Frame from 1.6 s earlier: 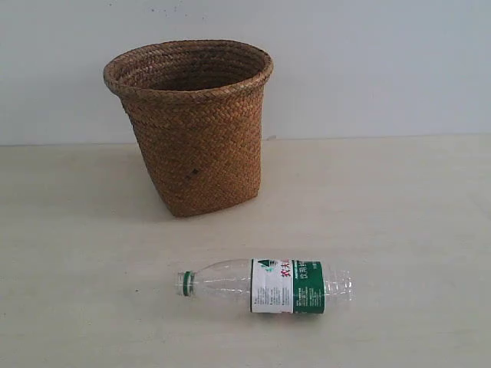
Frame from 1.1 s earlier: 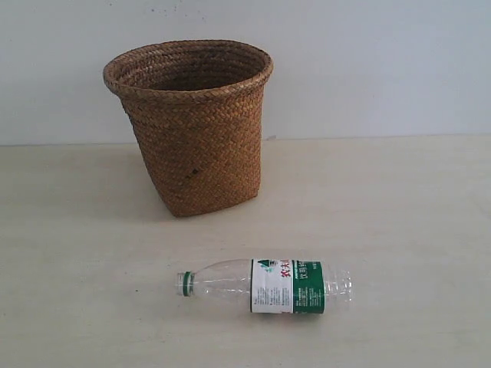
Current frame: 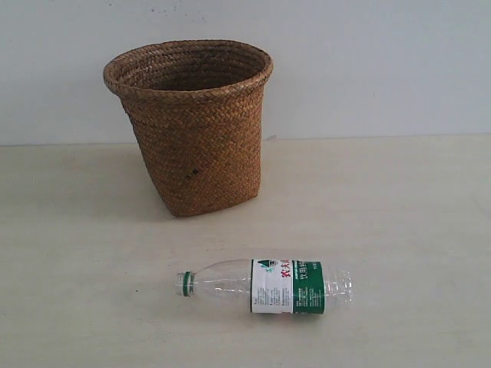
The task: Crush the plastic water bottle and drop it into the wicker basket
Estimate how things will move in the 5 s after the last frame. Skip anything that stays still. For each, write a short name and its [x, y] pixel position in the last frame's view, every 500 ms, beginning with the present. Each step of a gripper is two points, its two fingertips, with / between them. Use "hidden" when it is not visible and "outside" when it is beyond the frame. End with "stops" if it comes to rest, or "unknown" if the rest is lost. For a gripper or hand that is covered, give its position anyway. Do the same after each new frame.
robot's left gripper: outside outside outside [70, 175]/[70, 178] [132, 210]/[134, 247] [156, 242]/[149, 283] [189, 248]/[182, 286] [190, 272]/[183, 309] [192, 278]/[188, 303] [190, 283]/[185, 308] [190, 284]/[185, 309]

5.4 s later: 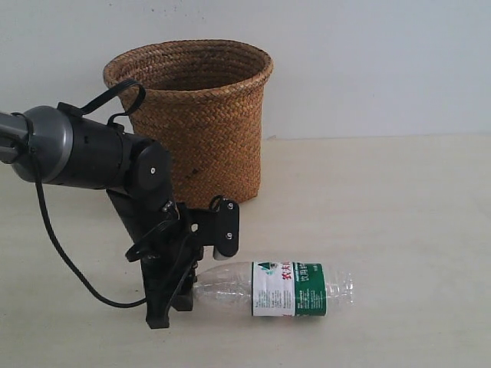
clear plastic water bottle: [270, 289] [273, 289] [269, 294] [257, 293] [244, 292] [244, 295] [244, 299] [244, 301] [241, 300] [237, 293] [236, 293]
robot's left gripper: [190, 284]/[186, 309] [192, 292]/[190, 317] [186, 301]/[184, 327] [164, 301]/[162, 325] [160, 305]/[157, 329] [158, 309]/[156, 333] [159, 310]/[157, 334] [158, 310]/[156, 334] [155, 312]/[153, 336] [150, 307]/[148, 332] [150, 306]/[148, 331]
robot's right gripper: outside [457, 125]/[457, 125] [373, 182]/[373, 182] [326, 173]/[326, 173] [312, 215]/[312, 215] [282, 246]/[282, 246] [285, 277]/[285, 277] [282, 291]/[282, 291] [269, 285]/[269, 285] [299, 252]/[299, 252] [295, 261]/[295, 261]

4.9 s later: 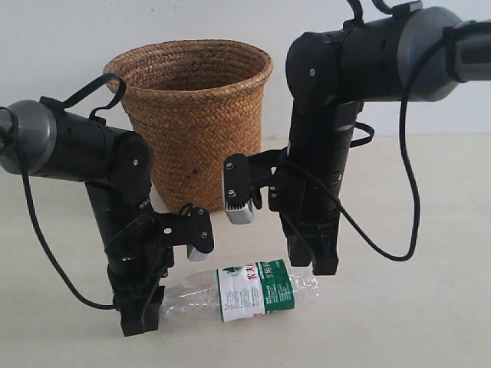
clear plastic water bottle: [236, 293] [237, 291] [237, 284] [236, 288] [236, 287] [237, 286] [237, 286] [238, 286] [237, 285] [238, 271] [233, 244]
robot's left gripper: [150, 306]/[148, 331] [151, 305]/[149, 329] [155, 302]/[155, 325] [152, 300]/[150, 323] [152, 300]/[150, 323] [154, 296]/[153, 319] [155, 294]/[154, 318] [154, 294]/[153, 317] [154, 296]/[153, 319] [156, 286]/[155, 310] [152, 260]/[151, 284]
robot's right gripper: [297, 260]/[297, 260] [281, 249]/[281, 249] [277, 247]/[277, 247] [284, 247]/[284, 247] [263, 243]/[263, 243] [251, 267]/[251, 267] [273, 282]/[273, 282] [271, 298]/[271, 298] [289, 158]/[289, 158] [445, 107]/[445, 107] outside

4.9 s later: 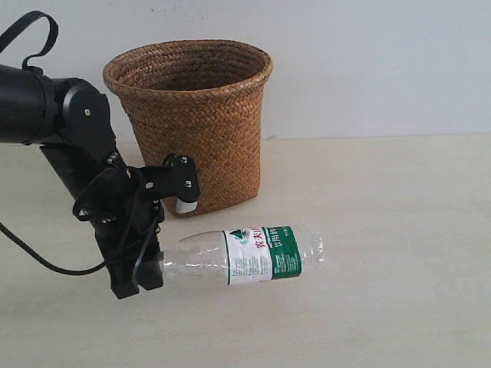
clear plastic water bottle: [239, 257] [209, 193] [178, 129] [185, 163] [191, 152] hidden hidden hidden hidden hidden hidden
robot's left gripper: [156, 262]/[155, 286] [121, 217]/[119, 243] [92, 130]/[96, 156] [91, 165]/[93, 190] [103, 193]/[105, 218] outside/[109, 7] [57, 20]/[80, 44] [77, 56]/[80, 58] [72, 198]/[75, 200] [46, 227]/[49, 229] outside

